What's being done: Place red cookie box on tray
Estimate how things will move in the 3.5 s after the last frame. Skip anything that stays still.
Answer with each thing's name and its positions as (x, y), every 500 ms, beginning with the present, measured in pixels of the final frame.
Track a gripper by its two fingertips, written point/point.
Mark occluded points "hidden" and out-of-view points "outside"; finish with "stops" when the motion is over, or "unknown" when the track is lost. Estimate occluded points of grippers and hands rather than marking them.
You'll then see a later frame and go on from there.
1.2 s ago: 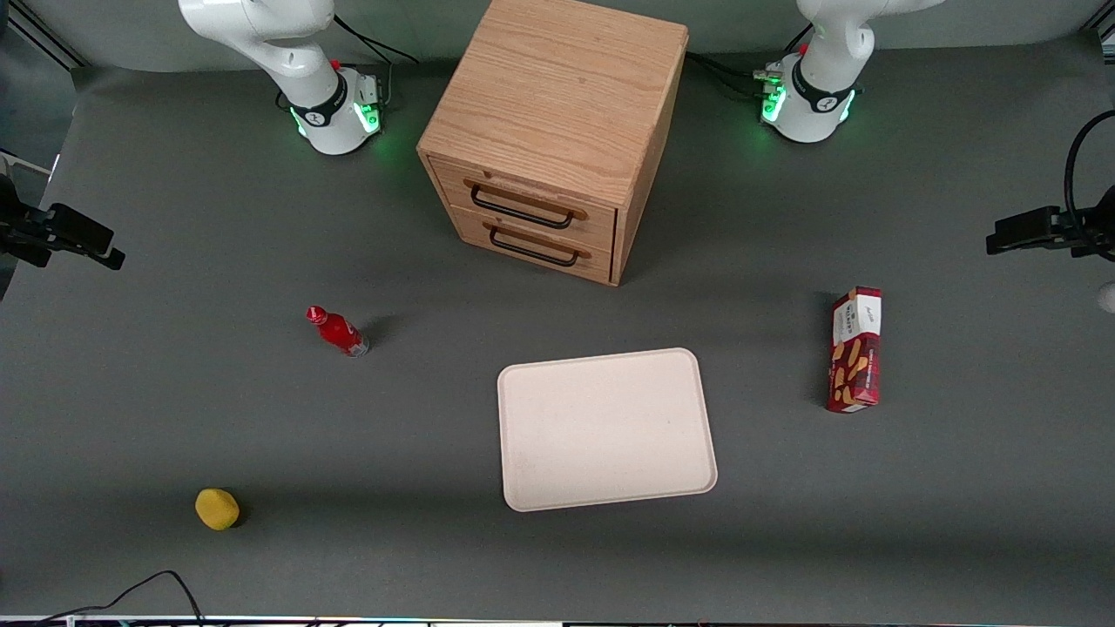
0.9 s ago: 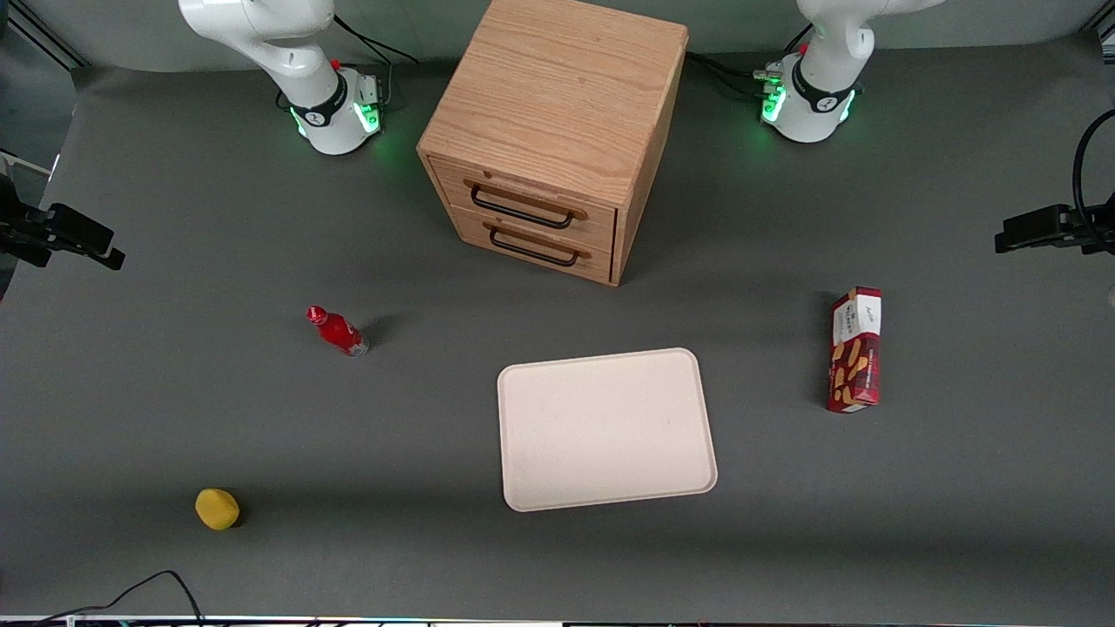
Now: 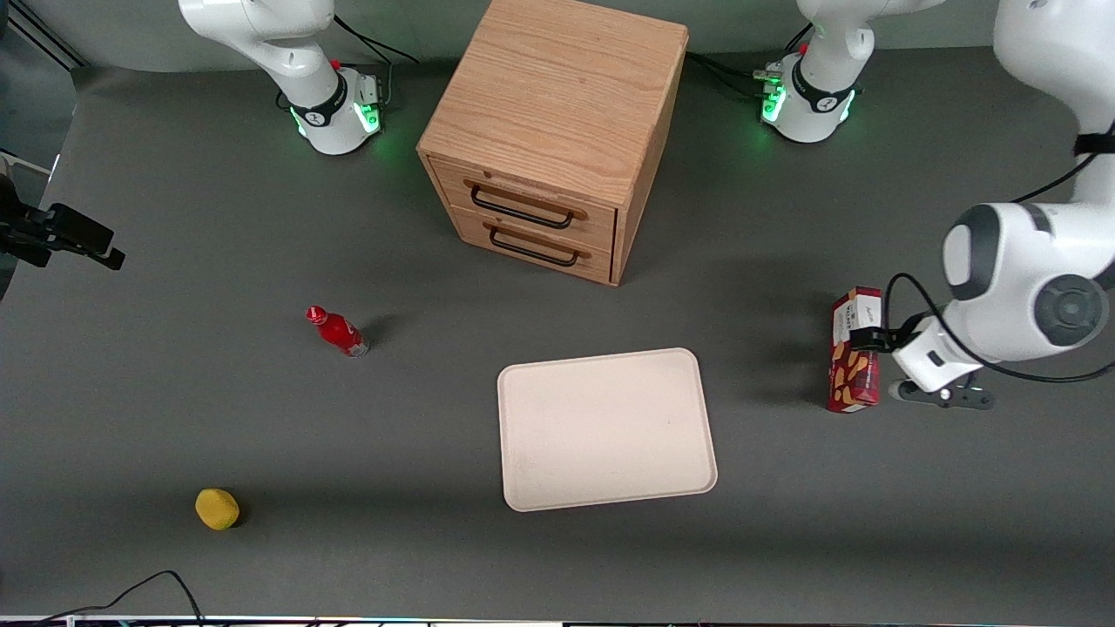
red cookie box: (855, 350) (855, 350) (868, 347) (845, 341) (735, 366) (692, 402) (685, 408) (685, 408)
gripper: (858, 344)/(912, 351) (829, 349)/(869, 354) (860, 354)/(867, 354) (888, 340)/(896, 339) (732, 371)/(739, 370) (684, 413)/(694, 411) (700, 407)/(747, 395) (857, 320)/(924, 315)

